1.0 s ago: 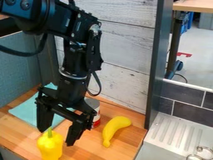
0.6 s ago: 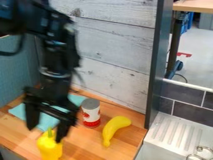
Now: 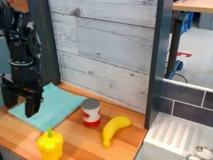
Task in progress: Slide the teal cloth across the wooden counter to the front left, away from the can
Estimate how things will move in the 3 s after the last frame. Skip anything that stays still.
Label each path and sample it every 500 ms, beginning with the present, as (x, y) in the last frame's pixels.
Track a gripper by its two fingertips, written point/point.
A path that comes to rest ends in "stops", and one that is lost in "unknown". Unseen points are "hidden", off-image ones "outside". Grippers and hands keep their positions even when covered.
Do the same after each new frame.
teal cloth: (48, 107) (48, 107) (48, 107) (43, 113) (38, 119) (30, 127) (25, 132)
black robot gripper: (10, 108)/(29, 117) (16, 97)/(33, 105) (23, 107)/(39, 114) (23, 117)/(40, 123) (19, 127)/(36, 132) (9, 136)/(27, 141) (3, 141)/(21, 147)

